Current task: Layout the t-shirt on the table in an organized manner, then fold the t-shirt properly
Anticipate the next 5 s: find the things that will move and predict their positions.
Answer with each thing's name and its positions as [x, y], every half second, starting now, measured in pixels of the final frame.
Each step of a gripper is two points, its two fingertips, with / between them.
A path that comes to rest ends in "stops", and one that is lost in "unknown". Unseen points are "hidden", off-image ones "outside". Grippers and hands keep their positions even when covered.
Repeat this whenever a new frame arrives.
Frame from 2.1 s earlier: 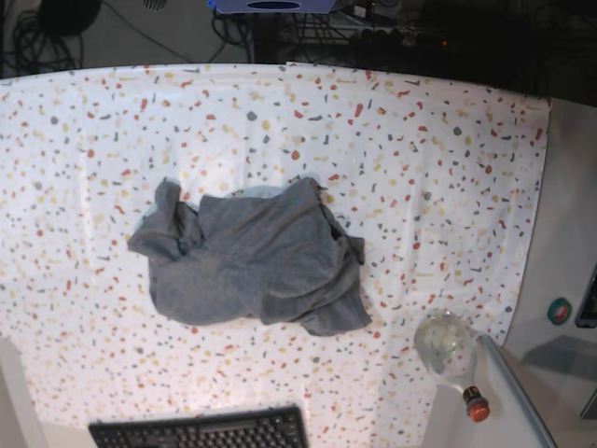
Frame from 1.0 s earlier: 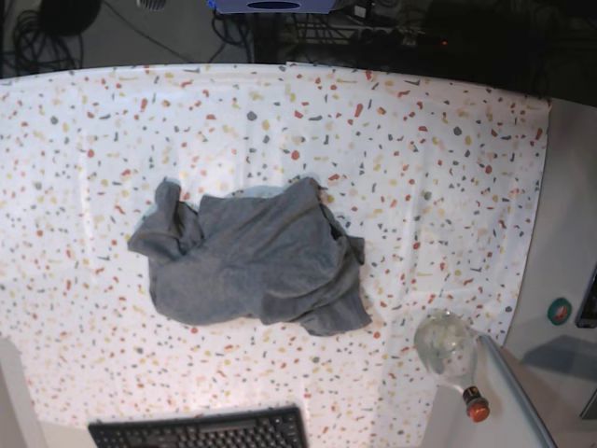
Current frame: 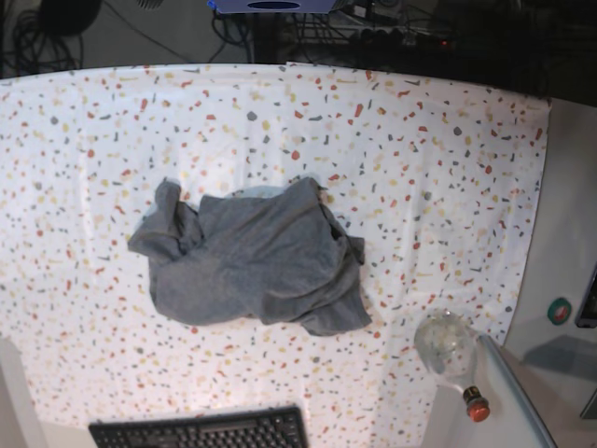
grey t-shirt: [254, 259] [254, 259] [254, 259] [254, 259] [254, 259] [254, 259] [314, 231] [346, 213] [341, 212] [331, 213] [242, 293]
robot's left gripper: outside [473, 74]/[473, 74] [416, 150]/[409, 150] [366, 229]/[355, 230] [371, 235]/[332, 248] [344, 261]/[342, 261] [452, 180]/[450, 181] [464, 168]/[462, 168] [464, 168]/[463, 168] [483, 192]/[481, 193] [359, 369]/[357, 369]
robot's right gripper: outside [66, 143]/[66, 143] [183, 241]/[144, 249] [140, 230]/[102, 239] [140, 217]/[103, 227] [137, 207]/[101, 216] [142, 226]/[106, 235] [207, 231]/[173, 245] [182, 232]/[151, 242] [114, 252]/[112, 252] outside

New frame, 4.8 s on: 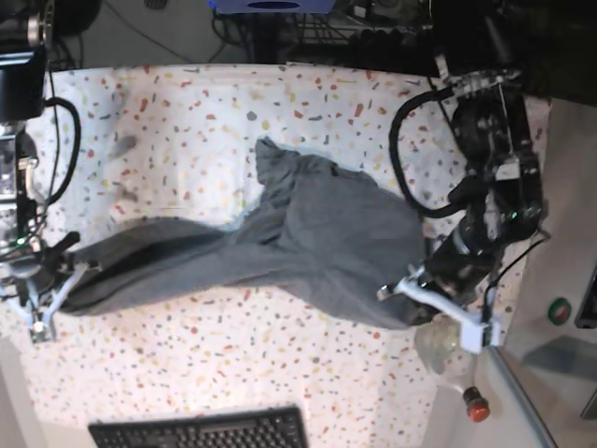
grey t-shirt: [285, 248] [177, 359] [175, 312] [201, 279] [227, 246] [241, 231] [253, 227] [258, 225] [257, 224] [231, 232] [222, 241]
robot's left gripper: [419, 315]/[417, 316] outside [381, 328]/[380, 329] [426, 213]/[424, 213] [373, 265]/[371, 265] [452, 270]/[404, 283] [315, 200]/[262, 192] [271, 161]/[257, 157] [308, 169]/[307, 169] [346, 218]/[345, 218] [256, 277]/[256, 277]
robot's right gripper: [56, 309]/[55, 309] outside outside [104, 170]/[103, 171] [188, 144]/[187, 145] [281, 118]/[276, 121] [169, 187]/[142, 197] [106, 278]/[82, 281] [122, 278]/[100, 283] [96, 232]/[95, 233] [114, 145]/[113, 146]

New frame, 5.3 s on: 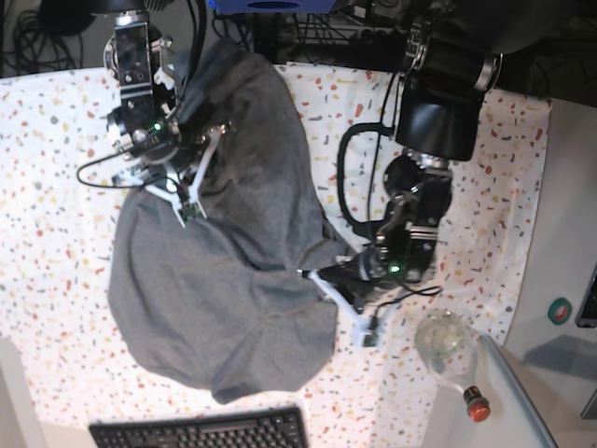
grey t-shirt: [229, 245] [237, 241] [241, 244] [264, 243] [291, 242] [282, 245] [255, 251] [259, 252] [264, 252] stops
robot's left gripper: [333, 299]/[333, 299] [356, 236]/[346, 236] [298, 198]/[289, 195] [416, 211]/[407, 209] [406, 174]/[397, 172] [409, 190]/[400, 188] [400, 255]/[390, 254] [498, 183]/[489, 183] [509, 164]/[500, 164] [493, 147]/[483, 147] [516, 139]/[507, 140]
robot's right gripper: [195, 178]/[193, 178] [232, 186]/[219, 193] [108, 266]/[90, 267] [156, 275]/[139, 276] [180, 262]/[163, 263] [138, 221]/[136, 221] [87, 247]/[86, 247] [195, 333]/[193, 333] [146, 266]/[114, 268] [126, 228]/[100, 223] [152, 228]/[125, 225]

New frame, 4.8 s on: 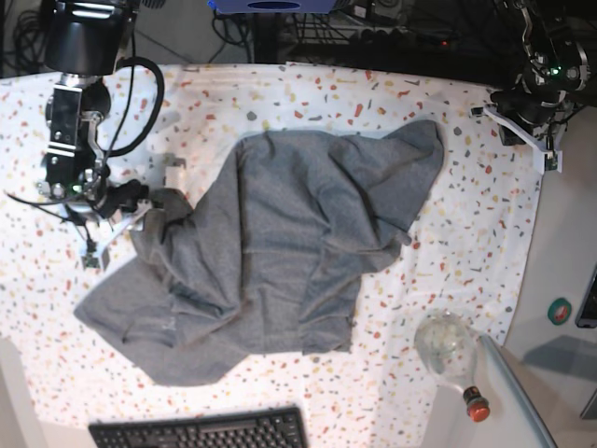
robot's left gripper: [516, 141]/[508, 142] [514, 131]/[505, 132] [513, 134]/[505, 135] [510, 127]/[502, 128] [511, 126]/[502, 127] [489, 123]/[480, 125] [468, 126]/[443, 132] [459, 130]/[435, 140] [436, 140]/[413, 150] [427, 136]/[421, 139] [460, 154]/[459, 154]
robot's right gripper: [134, 231]/[107, 227] [148, 230]/[122, 227] [116, 218]/[89, 215] [115, 207]/[88, 199] [141, 207]/[116, 201] [136, 199]/[134, 199] [136, 199]/[134, 199] [136, 199]/[135, 199] [136, 199]/[135, 199] [136, 199]/[135, 198] [80, 166]/[79, 166]

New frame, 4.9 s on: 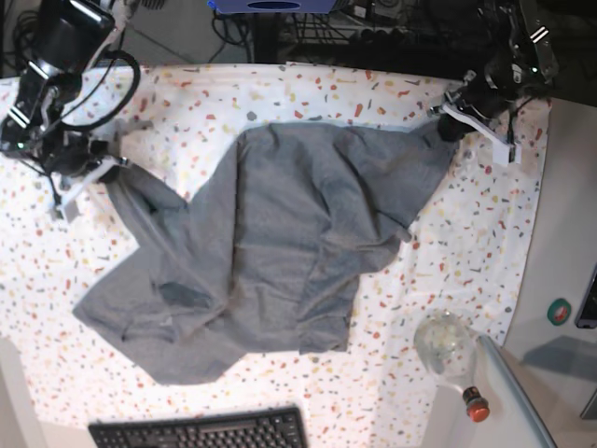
grey t-shirt: [263, 246] [220, 244] [163, 390] [182, 312] [202, 245] [211, 229] [211, 228] [212, 227] [213, 226] [201, 224] [199, 222]
robot's left gripper: [447, 138]/[446, 139] [442, 259]/[440, 259] outside [386, 413]/[385, 413] [417, 146]/[415, 146] [416, 130]/[415, 130] [417, 132]/[416, 132] [420, 131]/[418, 132] [419, 121]/[418, 121] stops
robot's right gripper: [111, 182]/[110, 182] [17, 238]/[16, 238] outside outside outside [11, 79]/[9, 78] [23, 184]/[1, 176] [29, 178]/[11, 167] [34, 172]/[24, 167] [8, 122]/[8, 121] [4, 118]/[3, 118]

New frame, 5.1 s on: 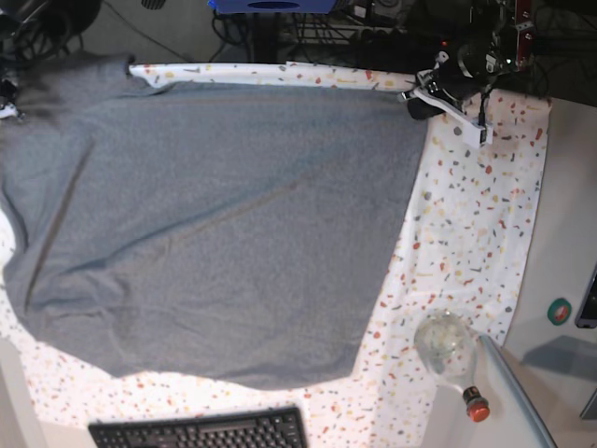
grey t-shirt: [199, 222] [195, 217] [193, 214] [192, 226] [189, 247] [190, 253] [191, 258] [191, 258] [191, 258] stops
robot's left gripper: [419, 115]/[417, 116] [417, 105]/[416, 105] [424, 110]/[423, 110] [420, 140]/[419, 141] [417, 199]/[416, 199] [394, 213]/[393, 214] [421, 227]/[393, 243] [505, 168]/[471, 181] [523, 137]/[491, 149] [469, 125]/[469, 125] [451, 107]/[451, 107]
robot's right gripper: [1, 116]/[0, 116] outside outside outside outside outside outside [21, 162]/[1, 145] [13, 148]/[12, 148] outside [19, 284]/[11, 278]

